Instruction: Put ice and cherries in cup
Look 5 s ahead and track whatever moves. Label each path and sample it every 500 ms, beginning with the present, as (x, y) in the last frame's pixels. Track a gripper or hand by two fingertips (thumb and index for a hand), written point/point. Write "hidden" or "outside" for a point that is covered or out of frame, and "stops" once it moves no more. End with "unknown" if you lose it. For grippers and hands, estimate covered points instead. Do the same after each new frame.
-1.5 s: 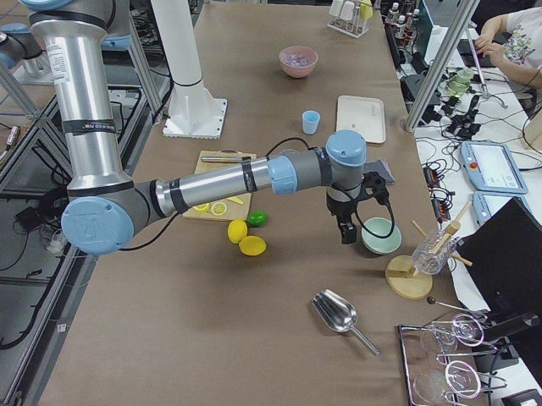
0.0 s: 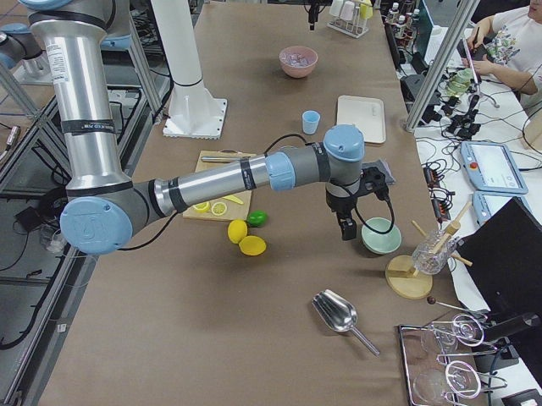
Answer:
clear ice cube: (287, 58) (287, 58) (287, 58) (287, 58) (287, 58) (287, 58) (287, 58) (287, 58) (293, 58) (302, 56) (310, 55)
hand on the right: (471, 61)/(463, 63) (475, 60)/(468, 63) (478, 58)/(473, 63) stops
robot's left gripper: (315, 24)/(311, 31) (300, 40)/(296, 49) (293, 49)/(289, 58) (291, 51)/(287, 59) (289, 53)/(285, 60) (287, 55)/(284, 61) (286, 57)/(284, 61) (286, 56)/(284, 60) (287, 57)/(286, 59) (292, 53)/(291, 55) (312, 55)/(311, 57)

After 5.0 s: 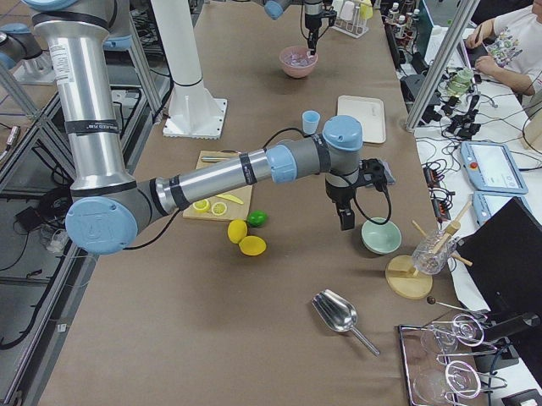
clear ice cube: (311, 55) (310, 72) (310, 89) (310, 103) (311, 107) (311, 111) hidden hidden hidden hidden hidden
hand on the right: (480, 59)/(474, 65) (479, 56)/(472, 62) (477, 53)/(470, 58) (474, 50)/(468, 55) (470, 49)/(462, 54) (465, 48)/(457, 52) (462, 49)/(454, 53) (460, 52)/(453, 55) stops
robot's left gripper: (313, 55)/(312, 57) (322, 71)/(322, 73) (319, 92)/(319, 94) (314, 101)/(314, 103) (316, 107)/(316, 109) (314, 109)/(314, 112) (318, 96)/(317, 102) (315, 63)/(314, 70) (308, 46)/(305, 53) (305, 52)/(302, 60) (300, 54)/(297, 63)
robot's right gripper: (336, 203)/(345, 229) (336, 203)/(345, 228) (336, 198)/(345, 223) (330, 202)/(338, 227) (328, 204)/(335, 230) (325, 206)/(332, 232) (322, 206)/(329, 232) (322, 201)/(329, 227) (325, 197)/(333, 223) stops

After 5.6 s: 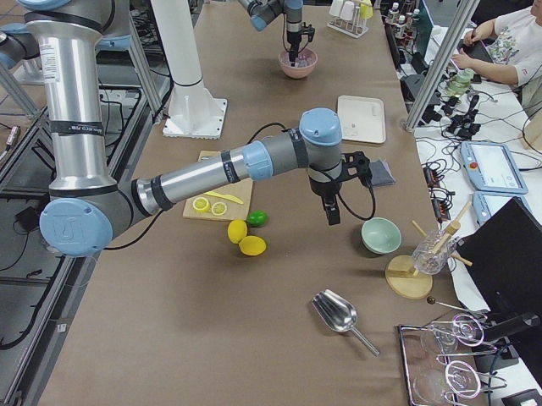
clear ice cube: (295, 63) (295, 63) (295, 63) (299, 62) (315, 59) (328, 66) (334, 91) (332, 100) (328, 104) (324, 106) (320, 108)
robot's left gripper: (295, 60)/(292, 69) (295, 62)/(293, 69) (294, 66)/(292, 70) (295, 64)/(293, 68) (310, 58)/(308, 62) (328, 63)/(327, 68) (336, 92)/(336, 97) (332, 104)/(331, 110) (326, 104)/(325, 110) (323, 106)/(322, 111) (320, 108)/(319, 113)
robot's right gripper: (325, 197)/(333, 223) (324, 198)/(331, 225) (323, 199)/(331, 225) (320, 198)/(328, 224) (320, 198)/(327, 224) (319, 198)/(326, 224) (317, 203)/(323, 230) (316, 205)/(322, 232) (317, 203)/(323, 230) stops

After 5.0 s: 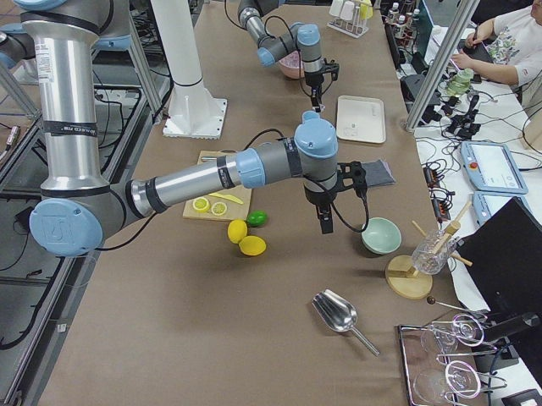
pair of dark cherries: hidden hidden hidden (313, 170) (313, 170) (313, 170) (313, 170) (314, 169) (315, 168) (316, 161) (318, 139)
hand on the left: (473, 42)/(467, 45) (472, 41)/(465, 44) (473, 42)/(467, 46) (479, 48)/(473, 52) (482, 54)/(475, 57) (485, 55)/(479, 58) (489, 54)/(483, 58) (484, 53)/(478, 57) (480, 53)/(473, 56) stops
robot's left gripper: (320, 108)/(318, 113) (317, 109)/(316, 116) (323, 88)/(320, 98) (327, 61)/(324, 69) (326, 57)/(323, 65) (325, 58)/(322, 66) (325, 58)/(322, 67) (325, 58)/(322, 66) (324, 60)/(321, 68) stops
robot's right gripper: (321, 203)/(327, 230) (319, 204)/(325, 232) (325, 188)/(329, 214) (324, 138)/(328, 159) (314, 143)/(316, 161) (311, 147)/(312, 163) (311, 154)/(312, 169) (312, 157)/(315, 171) (314, 162)/(315, 168) (315, 166)/(315, 166) (318, 155)/(318, 155)

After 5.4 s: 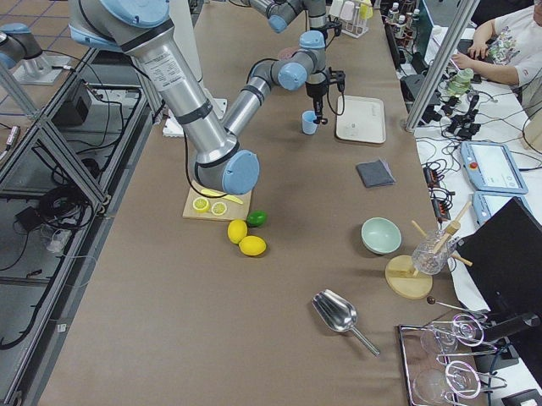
pair of dark cherries: (320, 121) (316, 112) (313, 105) (316, 108) hidden hidden hidden hidden hidden hidden hidden
hand on the left: (478, 53)/(472, 57) (478, 53)/(471, 57) (477, 53)/(470, 57) (477, 53)/(470, 57) (475, 51)/(468, 54) (474, 49)/(467, 52) (472, 47)/(466, 50) stops
robot's left gripper: (323, 62)/(320, 70) (324, 61)/(321, 70) (324, 62)/(321, 71) (324, 62)/(321, 71) (325, 61)/(321, 70) (324, 55)/(321, 63) (327, 24)/(324, 31) outside outside outside outside
robot's right gripper: (320, 119)/(320, 120) (314, 100)/(314, 101) (312, 103)/(312, 104) (316, 106)/(316, 107) (316, 102)/(317, 109) (335, 107)/(337, 123) (364, 161)/(374, 184) (365, 227)/(382, 256) (355, 249)/(372, 278) (346, 259)/(361, 287) (343, 252)/(358, 280)

